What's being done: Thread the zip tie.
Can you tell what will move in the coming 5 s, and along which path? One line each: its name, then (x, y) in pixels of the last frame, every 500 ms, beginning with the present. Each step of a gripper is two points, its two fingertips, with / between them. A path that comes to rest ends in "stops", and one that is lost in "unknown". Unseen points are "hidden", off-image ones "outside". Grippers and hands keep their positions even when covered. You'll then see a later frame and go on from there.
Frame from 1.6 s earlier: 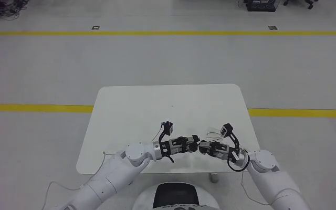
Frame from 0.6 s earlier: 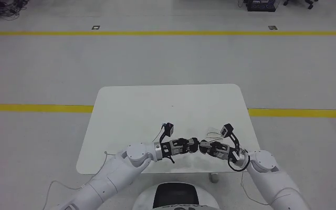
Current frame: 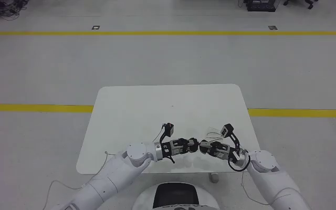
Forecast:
black zip tie: (192, 144) (192, 144) (192, 144) (190, 143) (186, 142) (183, 141) (174, 137) stops
robot's left gripper: (197, 143)/(198, 142) (197, 143)/(198, 142) (198, 143)/(198, 143) (196, 143)/(196, 143) (195, 145)/(196, 144) (190, 138)/(190, 138) (179, 132)/(179, 132) stops
robot's right gripper: (199, 143)/(199, 144) (198, 144)/(198, 144) (199, 144)/(199, 144) (209, 135)/(201, 148) (215, 131)/(204, 147) (215, 131)/(204, 147) (215, 131)/(204, 147) (211, 120)/(212, 134) (208, 117)/(215, 134) (205, 118)/(222, 131) (203, 119)/(220, 132)

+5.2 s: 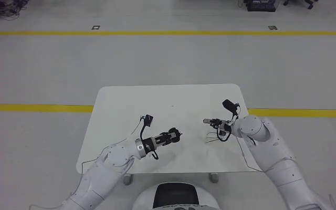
robot's right gripper: (202, 120)/(221, 131) (202, 125)/(224, 134) (203, 129)/(228, 138) (204, 130)/(228, 138) (205, 129)/(230, 139) (202, 130)/(222, 139) (205, 131)/(219, 138) (206, 132)/(219, 139) (207, 134)/(218, 140) stops

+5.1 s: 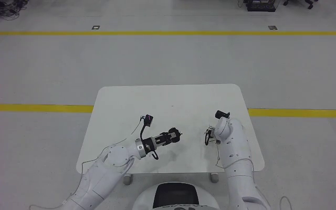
robot's right gripper: (207, 135)/(217, 139) (208, 135)/(216, 139) (209, 135)/(216, 138) (209, 136)/(218, 140) (211, 137)/(217, 140) (215, 137)/(215, 137) (213, 136)/(218, 138) (214, 136)/(217, 137) (214, 135)/(220, 138) (214, 135)/(219, 137) (218, 136)/(218, 136)

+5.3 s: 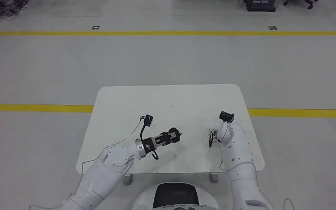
black zip tie: (216, 136) (216, 136) (216, 135) (216, 135) (216, 134) (217, 134) (217, 133) (217, 132) (214, 129) (210, 127) (206, 122)
robot's right gripper: (218, 137)/(218, 137) (214, 136)/(223, 139) (214, 136)/(222, 139) (215, 137)/(220, 139) (219, 136)/(219, 137) (219, 136)/(219, 136) (219, 132)/(219, 132) (221, 127)/(221, 128) (213, 124)/(214, 124) (210, 123)/(210, 124) (207, 118)/(207, 118)

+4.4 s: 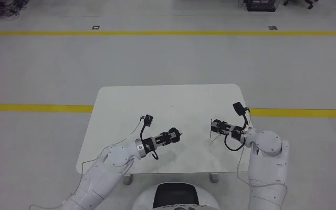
black zip tie: (211, 128) (207, 123) (202, 119) (201, 117) (207, 108) (208, 112) (202, 119) (205, 120) (197, 122) (199, 124) (195, 126)
robot's right gripper: (210, 123)/(210, 124) (208, 119)/(208, 119) (202, 114)/(202, 114) (202, 111)/(202, 111) (211, 103)/(211, 103) (212, 107)/(212, 107) (204, 113)/(204, 113) (208, 115)/(208, 115) (201, 117)/(201, 117) (203, 120)/(203, 120) (199, 122)/(199, 122)

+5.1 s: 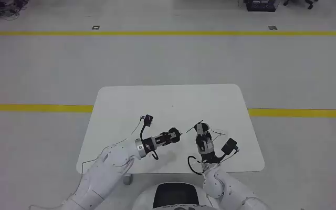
black zip tie: (195, 127) (194, 128) (194, 129) (195, 130) (194, 131) (194, 129) (193, 129) (191, 129) (190, 129) (189, 129) (186, 131)
robot's right gripper: (198, 122)/(198, 122) (197, 122)/(197, 122) (198, 125)/(198, 125) (200, 126)/(200, 126) (198, 128)/(198, 128) (200, 125)/(200, 125) (197, 125)/(197, 125) (196, 125)/(196, 125) (195, 124)/(195, 124) (194, 125)/(194, 125) (191, 126)/(191, 126)

